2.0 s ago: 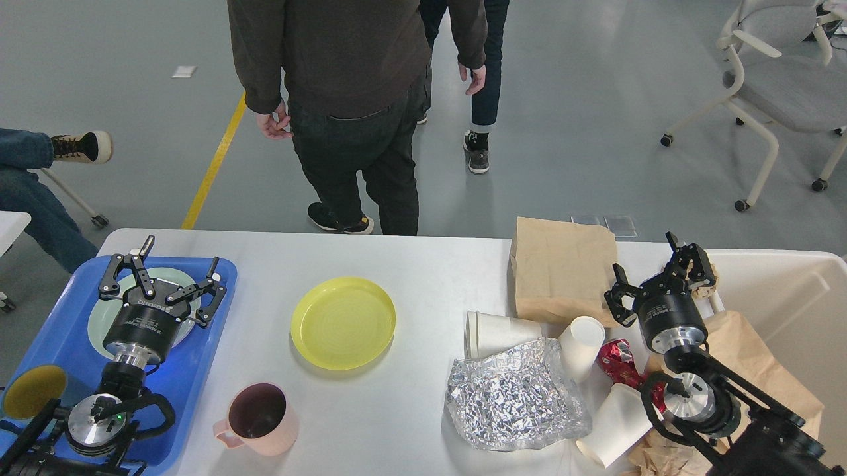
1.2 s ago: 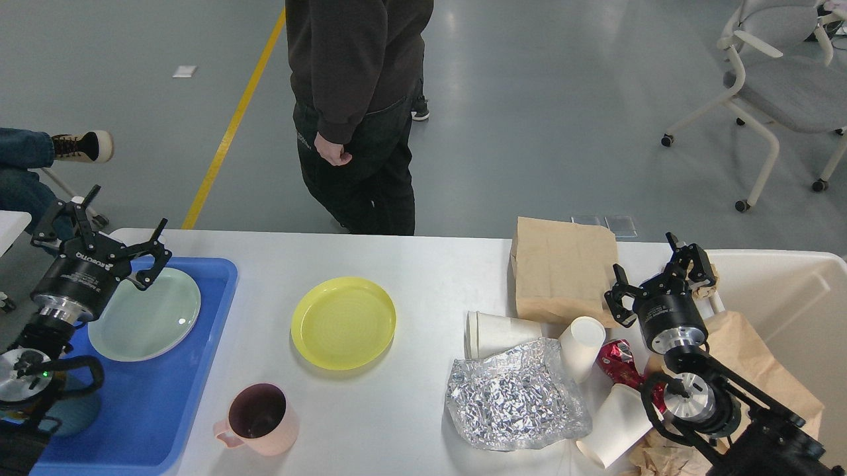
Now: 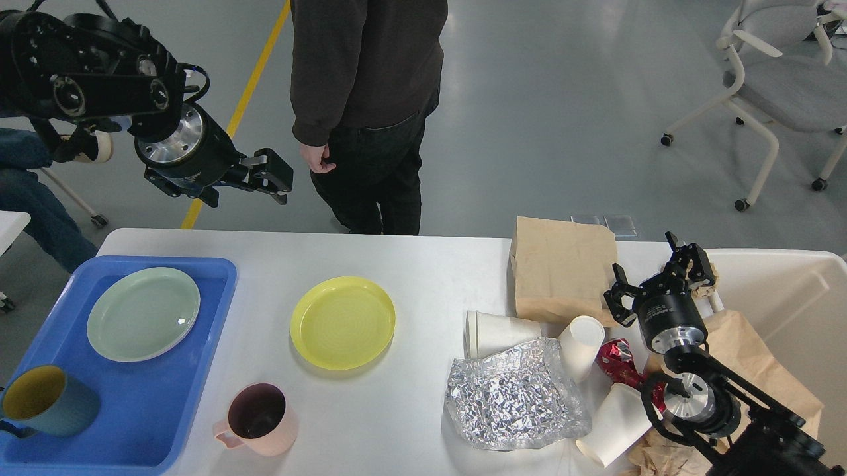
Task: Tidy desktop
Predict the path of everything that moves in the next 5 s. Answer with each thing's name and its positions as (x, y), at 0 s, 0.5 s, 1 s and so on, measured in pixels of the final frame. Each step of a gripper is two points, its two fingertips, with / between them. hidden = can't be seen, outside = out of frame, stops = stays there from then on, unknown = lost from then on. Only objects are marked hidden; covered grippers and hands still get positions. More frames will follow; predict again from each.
pink mug: (259, 419) (259, 419) (259, 419) (259, 419) (259, 419) (259, 419) (269, 422) (265, 423) (215, 354) (170, 341) (123, 343)
robot's left gripper: (281, 197)/(219, 197) (293, 280)/(215, 281) (267, 281)/(191, 296) (265, 355)/(203, 373) (273, 396)/(216, 403) (273, 409)/(233, 412) (253, 417)/(253, 417) (247, 422)/(247, 422) (192, 350)/(192, 350) (163, 322)/(163, 322) (97, 356)/(97, 356)

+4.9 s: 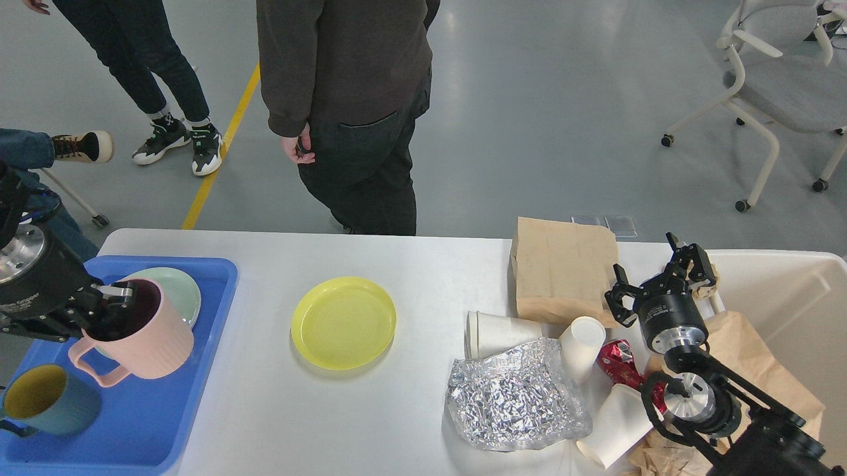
pink mug: (138, 332) (94, 368) (102, 379) (111, 390) (112, 410) (125, 399) stops
robot's left gripper: (113, 342)/(113, 342) (80, 386)/(79, 386) (91, 400)/(85, 402) (116, 389)/(54, 411) (88, 422)/(88, 422) (115, 393)/(53, 417) (91, 375)/(23, 401) (82, 292)/(1, 311) (224, 249)/(141, 257) (257, 285)/(186, 303) (291, 312)/(247, 344)

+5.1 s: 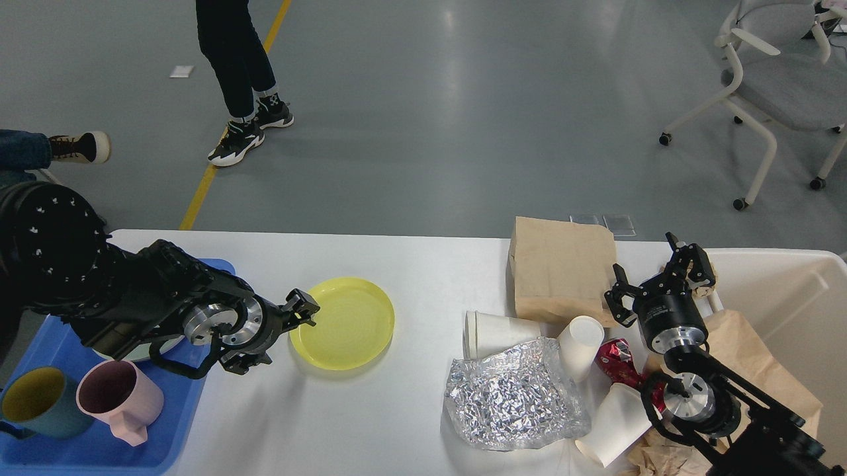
yellow plate: (344, 323) (344, 323) (344, 323) (340, 330) (327, 322) (294, 272) (250, 229) (119, 219) (108, 251) (125, 285) (136, 303)
robot's left gripper: (304, 321)/(264, 354) (320, 323)/(286, 356) (315, 342)/(300, 358) (302, 365)/(302, 365) (284, 356)/(284, 356) (231, 293)/(231, 293) (212, 251)/(212, 251) (41, 243)/(41, 243) (55, 296)/(55, 296) (76, 319)/(75, 320) (98, 299)/(54, 337)

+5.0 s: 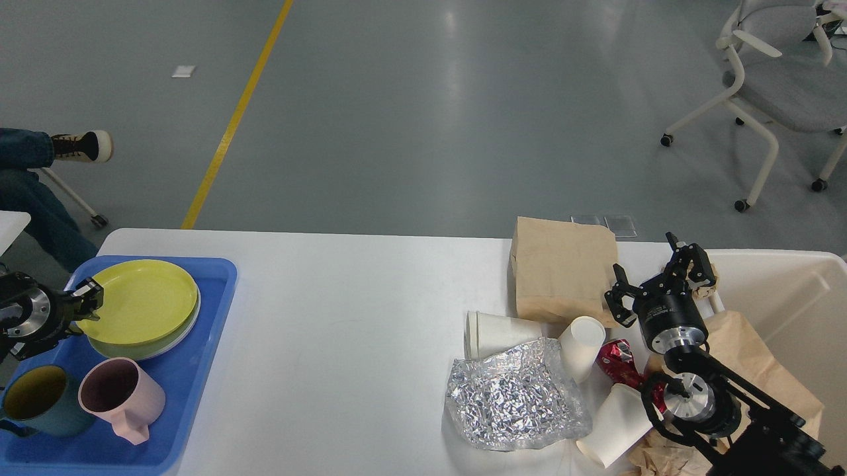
robot's left gripper: (98, 300)/(54, 337) (126, 227)/(115, 277) (159, 189)/(203, 226) (148, 207)/(205, 232) (149, 203)/(209, 223) (170, 205)/(230, 222) (158, 208)/(218, 223) (168, 223)/(227, 236) stops

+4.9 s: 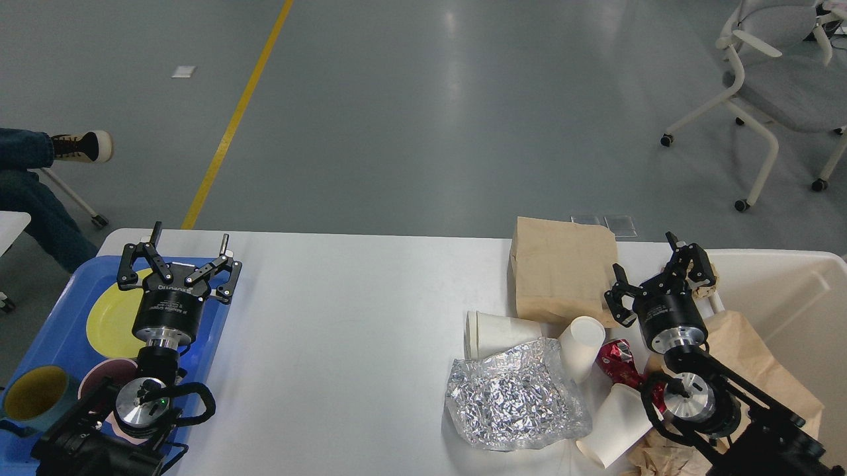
robot's right gripper: (671, 233)/(622, 261) (671, 233)/(623, 261) (729, 201)/(674, 228) (679, 225)/(629, 252) (649, 209)/(603, 240) (654, 177)/(607, 211) (641, 150)/(619, 198) (614, 167)/(645, 202) (563, 223)/(628, 231) (597, 277)/(675, 280) (613, 238)/(678, 249)

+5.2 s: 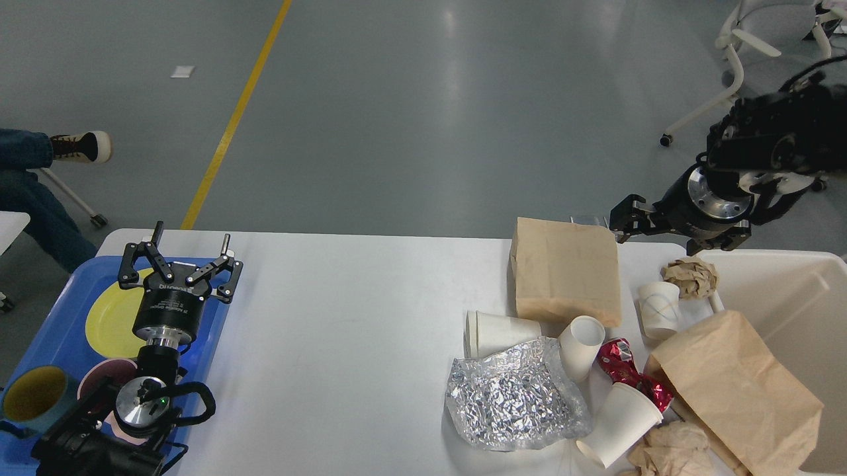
brown paper bag: (566, 272) (561, 273) (554, 273) (548, 274) (538, 275) (533, 275) (541, 274) (569, 262) (625, 242) (746, 271) (846, 299)
robot's right gripper: (618, 243)/(678, 254) (587, 267)/(636, 284) (563, 284)/(611, 301) (556, 283)/(601, 304) (554, 284)/(578, 303) (566, 300)/(566, 300) (579, 292)/(579, 292) (608, 222)/(608, 222) (673, 179)/(673, 179) (827, 195)/(827, 195) outside

